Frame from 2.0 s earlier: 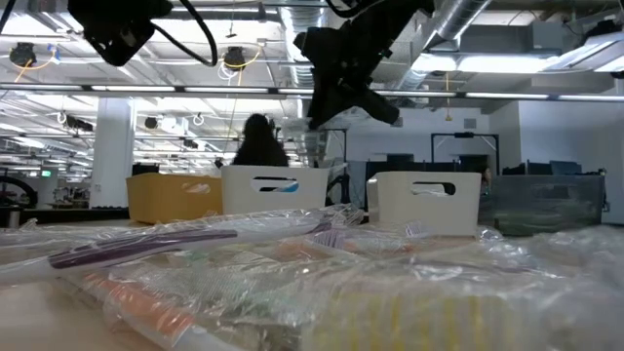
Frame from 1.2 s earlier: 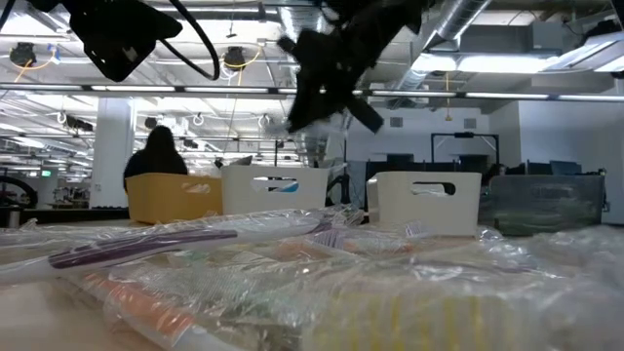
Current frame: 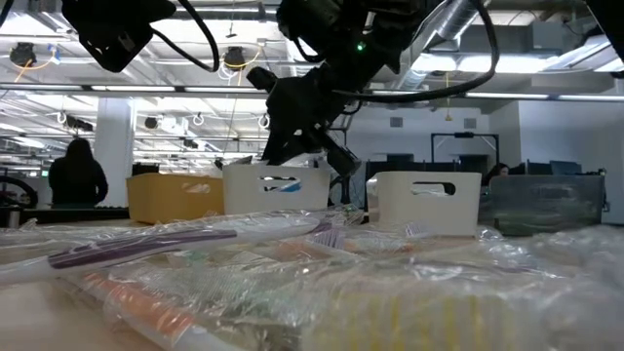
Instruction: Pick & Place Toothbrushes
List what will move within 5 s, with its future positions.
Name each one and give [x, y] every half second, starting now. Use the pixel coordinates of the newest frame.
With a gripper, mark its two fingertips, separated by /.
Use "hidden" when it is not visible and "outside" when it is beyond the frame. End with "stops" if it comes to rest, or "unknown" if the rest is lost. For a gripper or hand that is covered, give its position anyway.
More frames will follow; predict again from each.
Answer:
wrapped blue toothbrush: [279, 168] [284, 170] [280, 164] [280, 163] [281, 163] [288, 167] [293, 171] [302, 183] stops
robot's left gripper: [168, 5]/outside [168, 5]/outside [168, 5]/outside [168, 5]/outside [168, 5]/outside [168, 5]/outside [167, 5]/outside [167, 5]/outside [167, 3]/outside outside outside
robot's right gripper: [266, 165]/[264, 162] [262, 162]/[258, 155] [257, 157]/[253, 150] [256, 153]/[253, 147] [256, 153]/[253, 147] [256, 153]/[252, 147] [268, 160]/[264, 154] [275, 166]/[265, 155] [285, 128]/[275, 109] [407, 80]/[395, 73] outside/[497, 25]

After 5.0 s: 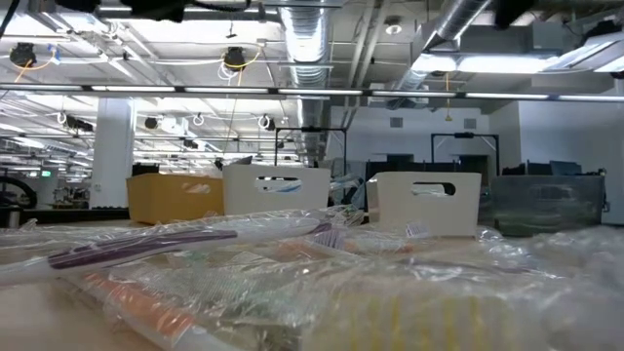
wrapped orange toothbrush with yellow bristles: hidden hidden hidden hidden hidden hidden hidden hidden [584, 113] [528, 37] [458, 41]
robot's left gripper: outside [259, 15]/[227, 14] outside outside outside outside outside outside outside outside outside
robot's right gripper: outside/[497, 25] outside outside outside outside outside outside outside [601, 96]/[601, 96] outside outside

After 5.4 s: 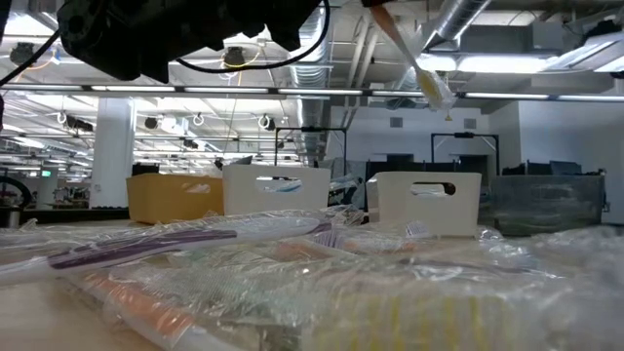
wrapped orange toothbrush with yellow bristles: [402, 45] [390, 48] [370, 52] [320, 57] [269, 62] [231, 83] [201, 114] [181, 149] [175, 166] hidden hidden
robot's left gripper: outside outside outside outside outside [230, 34]/[231, 35] [209, 91]/[208, 92] [196, 148]/[194, 149] [193, 163]/[189, 165] [191, 164]/[186, 167] [196, 143]/[192, 146]
robot's right gripper: [365, 2]/[365, 2] [353, 20]/[353, 20] [351, 20]/[353, 20] [370, 7]/[375, 6] outside [402, 15]/[402, 15] [396, 42]/[395, 43] [395, 48]/[393, 50] [395, 48]/[393, 50] [397, 51]/[396, 53] [413, 67]/[409, 70]

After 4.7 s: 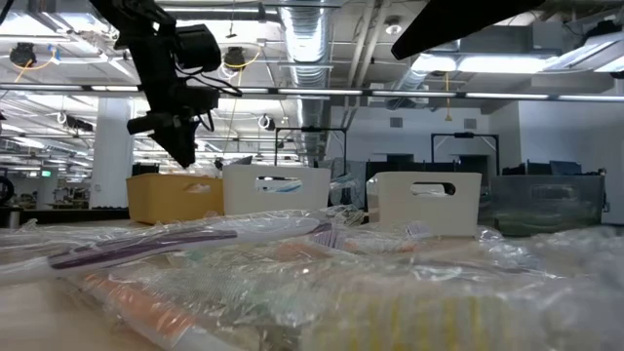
robot's left gripper: [192, 163]/[186, 167] [210, 122]/[206, 119] [250, 75]/[242, 69] [250, 53]/[241, 44] [252, 56]/[241, 43] [252, 57]/[241, 43] [247, 70]/[236, 58] stops
robot's right gripper: [397, 51]/[396, 53] [499, 101]/[483, 110] outside outside outside outside outside outside outside outside outside

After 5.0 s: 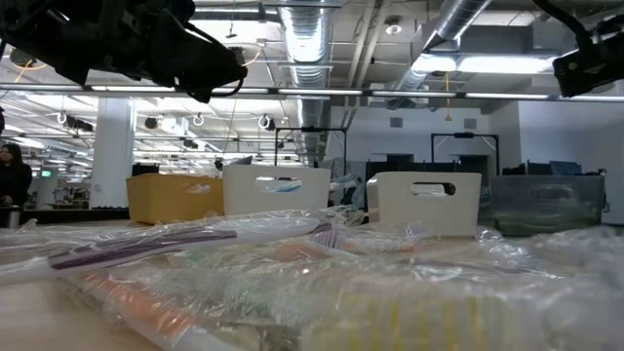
robot's left gripper: [246, 71]/[234, 59] [246, 71]/[234, 59] [245, 73]/[234, 60] [246, 72]/[234, 61] [245, 73]/[234, 61] [249, 57]/[237, 48] [247, 64]/[236, 52] [246, 67]/[234, 56] stops
robot's right gripper: outside outside outside outside [576, 111]/[579, 122] [599, 117]/[597, 131] [598, 112]/[593, 128] [600, 110]/[594, 127] [597, 110]/[591, 127] [598, 115]/[594, 132] outside/[618, 135]

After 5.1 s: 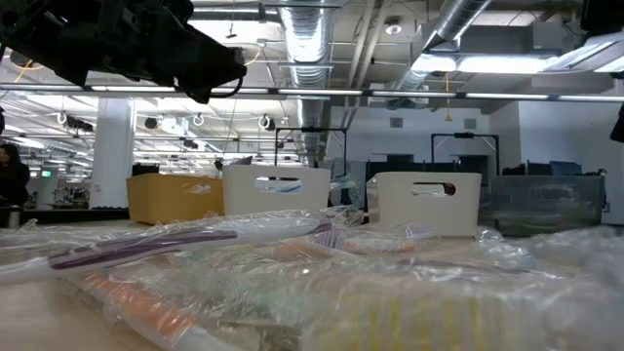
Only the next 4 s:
wrapped orange toothbrush: hidden hidden hidden hidden hidden hidden hidden [596, 203] [553, 127]
robot's right gripper: outside/[618, 139] outside outside outside outside outside outside outside [536, 122]/[537, 122]

